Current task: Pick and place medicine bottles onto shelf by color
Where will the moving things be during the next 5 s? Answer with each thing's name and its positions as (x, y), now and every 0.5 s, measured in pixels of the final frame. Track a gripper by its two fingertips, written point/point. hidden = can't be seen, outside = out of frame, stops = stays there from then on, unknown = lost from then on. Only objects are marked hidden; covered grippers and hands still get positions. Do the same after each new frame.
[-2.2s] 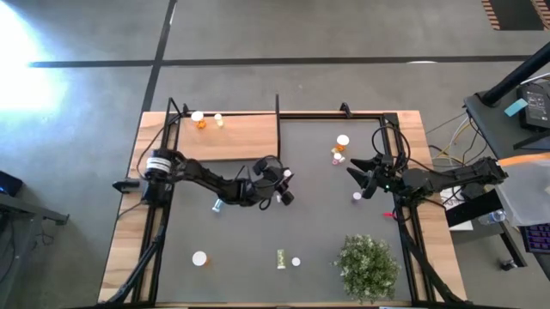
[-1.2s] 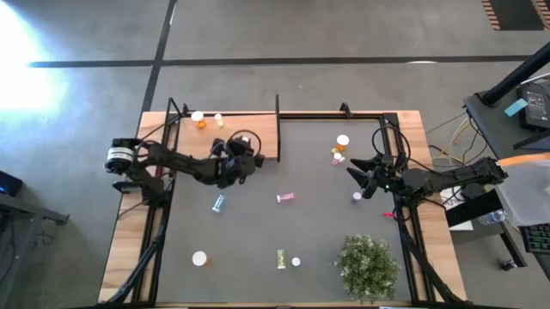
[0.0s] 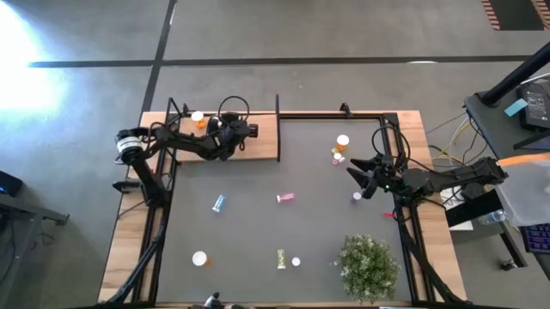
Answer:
robot's left gripper: (235, 115)/(240, 116) (233, 114)/(239, 115) (233, 115)/(239, 115) (233, 114)/(239, 114) (232, 114)/(239, 114) (232, 114)/(241, 114) (231, 113)/(241, 114) (236, 125)/(245, 128) (239, 156)/(247, 159) (231, 182)/(240, 183) (220, 199)/(230, 200)

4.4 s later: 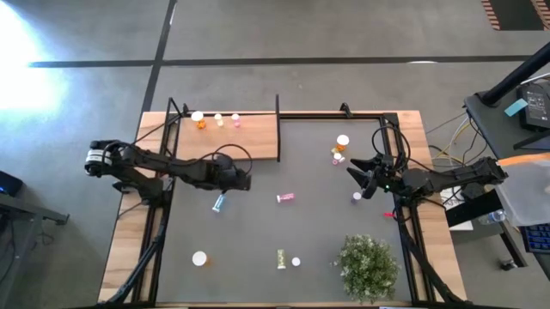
blue medicine bottle: (219, 203) (219, 203) (219, 203) (219, 203) (220, 203) (221, 203) (231, 202) (236, 201) stops
robot's left gripper: (232, 178)/(241, 179) (223, 197)/(233, 198) (215, 204)/(225, 205) (213, 207)/(223, 209) (215, 206)/(223, 208) (220, 206)/(224, 206) (230, 205)/(234, 205) (236, 202)/(240, 203) (238, 200)/(239, 204) (239, 197)/(238, 201) (239, 191)/(241, 204)

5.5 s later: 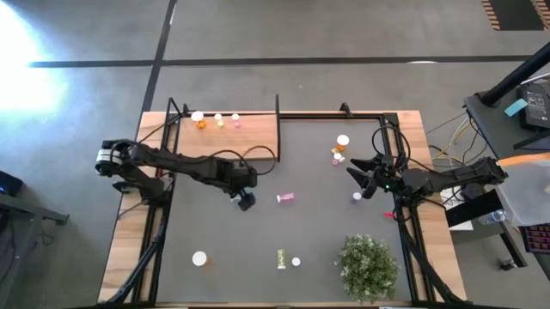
robot's left gripper: (240, 179)/(252, 195) (233, 197)/(250, 185) (236, 221)/(243, 201) (235, 213)/(239, 194) (235, 210)/(239, 191) (237, 206)/(240, 189) (237, 201)/(239, 193) (237, 199)/(239, 195) (242, 184)/(245, 182) (246, 163)/(250, 163) (243, 142)/(247, 142)

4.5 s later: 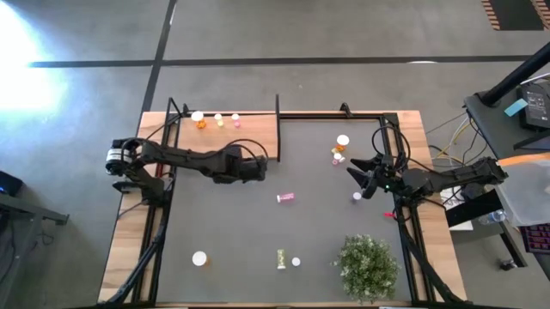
robot's left gripper: (246, 163)/(250, 163) (243, 142)/(247, 142) (243, 134)/(247, 134) (243, 129)/(247, 128) (247, 131)/(251, 131) stops

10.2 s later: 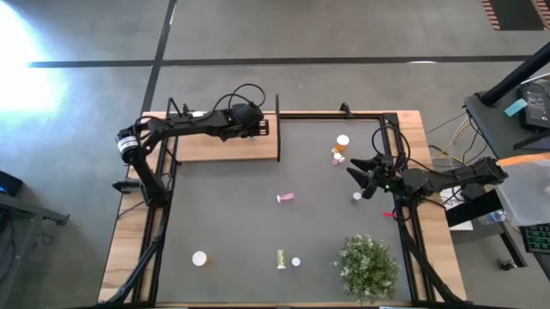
blue medicine bottle: (253, 134) (253, 133) (253, 133) hidden hidden hidden hidden hidden hidden hidden (253, 119)
robot's left gripper: (247, 126)/(255, 126) (248, 127)/(254, 127) (248, 125)/(253, 125) (249, 118)/(254, 118) (248, 117)/(254, 116) (247, 116)/(253, 116) (250, 116)/(255, 116) (250, 116)/(255, 116) (247, 115)/(257, 116) (244, 124)/(255, 125) (240, 153)/(252, 153)

